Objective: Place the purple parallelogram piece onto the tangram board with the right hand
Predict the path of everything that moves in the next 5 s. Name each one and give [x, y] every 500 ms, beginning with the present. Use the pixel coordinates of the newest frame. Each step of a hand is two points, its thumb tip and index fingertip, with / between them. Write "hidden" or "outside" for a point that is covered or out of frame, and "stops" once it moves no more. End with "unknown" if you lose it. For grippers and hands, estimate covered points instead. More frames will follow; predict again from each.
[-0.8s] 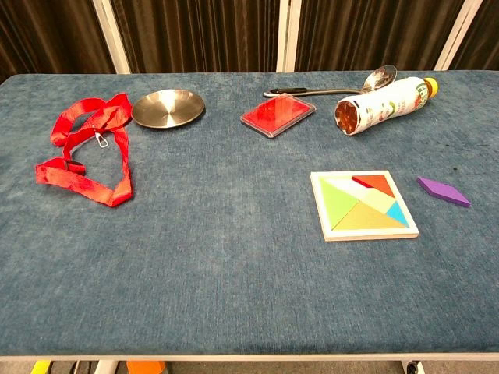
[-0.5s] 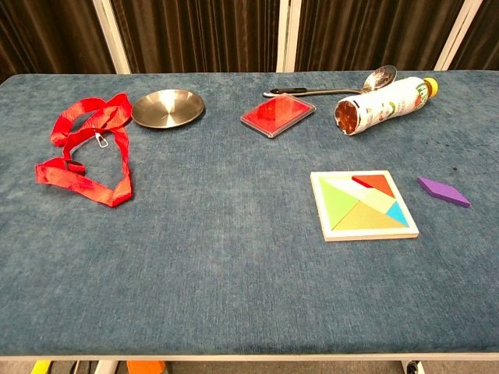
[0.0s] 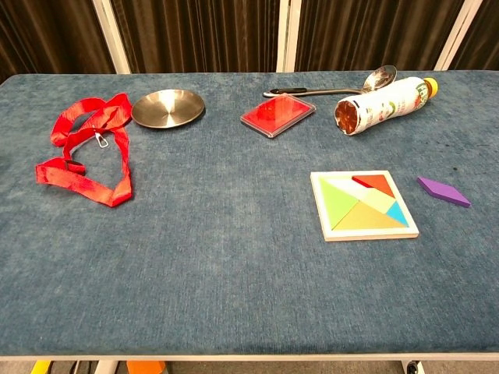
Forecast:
purple parallelogram piece: [444, 192] [444, 192] [444, 192] [444, 192] [444, 192] [444, 189] [425, 177] [395, 168] [360, 172] [348, 175] [346, 177]
five-fingered robot hand: outside [496, 196]/[462, 122] [458, 207]/[427, 143] [441, 206]/[421, 175] [447, 206]/[434, 181] [448, 201]/[436, 180] [431, 188]/[418, 168] [400, 180]/[389, 160] [365, 183]/[354, 164] [354, 186]/[342, 167] [351, 187]/[339, 169]

